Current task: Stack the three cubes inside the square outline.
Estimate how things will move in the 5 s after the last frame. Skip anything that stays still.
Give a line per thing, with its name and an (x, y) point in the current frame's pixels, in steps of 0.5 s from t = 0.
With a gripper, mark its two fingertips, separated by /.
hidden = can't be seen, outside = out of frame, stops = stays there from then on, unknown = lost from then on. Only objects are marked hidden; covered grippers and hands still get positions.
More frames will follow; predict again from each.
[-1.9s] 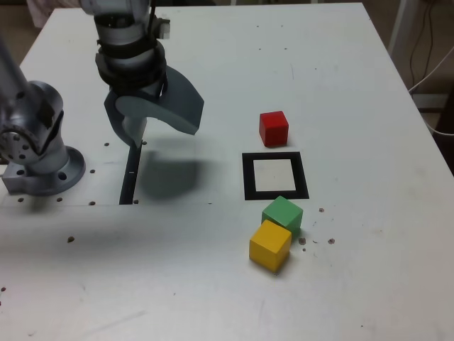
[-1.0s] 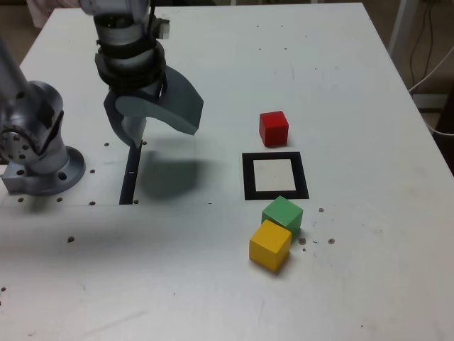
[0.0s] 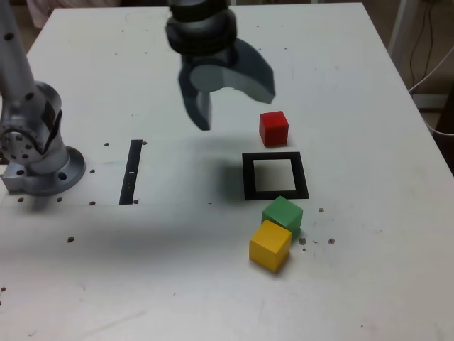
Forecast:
red cube: (274, 129) (274, 129) (274, 129) (274, 129) (274, 129) (274, 129) (272, 128) (276, 124) (268, 134) (269, 144) (270, 155)
gripper: (276, 115)/(212, 119) (288, 109)/(231, 113) (295, 110)/(242, 113) (300, 126)/(254, 128) (299, 129)/(260, 130) (291, 139)/(261, 139) (284, 135)/(261, 136) (279, 131)/(265, 132) (273, 140)/(258, 141) (275, 167)/(259, 167) (307, 170)/(263, 170)

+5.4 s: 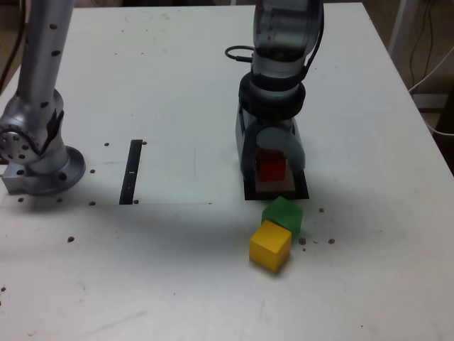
yellow cube: (270, 245) (270, 245) (270, 245) (270, 245) (270, 245) (270, 245) (269, 245) (264, 243) (256, 238) (250, 216) (257, 169)
gripper: (310, 168)/(252, 167) (320, 143)/(255, 147) (307, 193)/(230, 187) (293, 252)/(217, 231) (302, 254)/(231, 230) (303, 277)/(237, 251) (293, 280)/(237, 256) (277, 272)/(241, 256) (266, 260)/(245, 251) (254, 238)/(234, 230) (259, 186)/(238, 180)

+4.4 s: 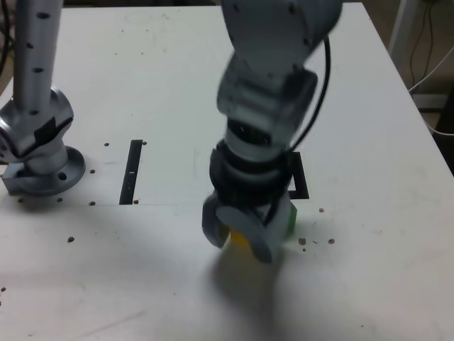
yellow cube: (249, 225) (256, 178) (262, 131) (272, 128) (274, 136) (274, 139) (275, 141) stops
gripper: (256, 246)/(237, 238) (257, 194)/(236, 188) (273, 149)/(253, 147) (285, 148)/(266, 148) (283, 153)/(264, 152) (288, 156)/(266, 155) (288, 158)/(263, 157) (305, 161)/(261, 159) (320, 159)/(257, 156) (318, 150)/(251, 149) (303, 165)/(231, 175)

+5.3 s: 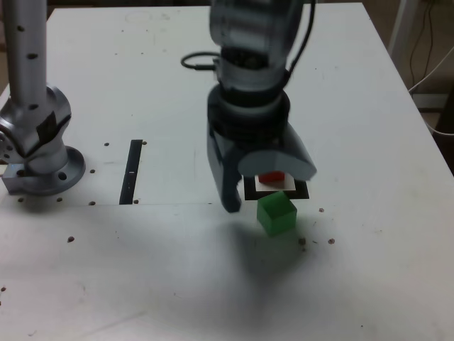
green cube: (277, 215) (277, 215) (277, 215) (278, 215) (269, 214) (253, 159) (266, 120) (274, 108) (271, 118) (276, 119) (277, 119)
gripper: (301, 184)/(232, 194) (306, 206)/(242, 215) (290, 212)/(246, 217) (293, 221)/(257, 226) (265, 220)/(253, 221) (250, 168)/(238, 169) (270, 127)/(258, 127) (267, 124)/(255, 123) (267, 128)/(256, 127) (276, 132)/(260, 132) (292, 133)/(262, 132)

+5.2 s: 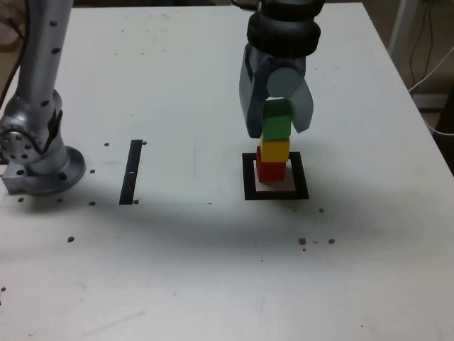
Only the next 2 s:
gripper: (299, 132)/(261, 131) (322, 123)/(258, 122) (307, 86)/(238, 96) (242, 102)/(172, 105) (199, 150)/(136, 146)

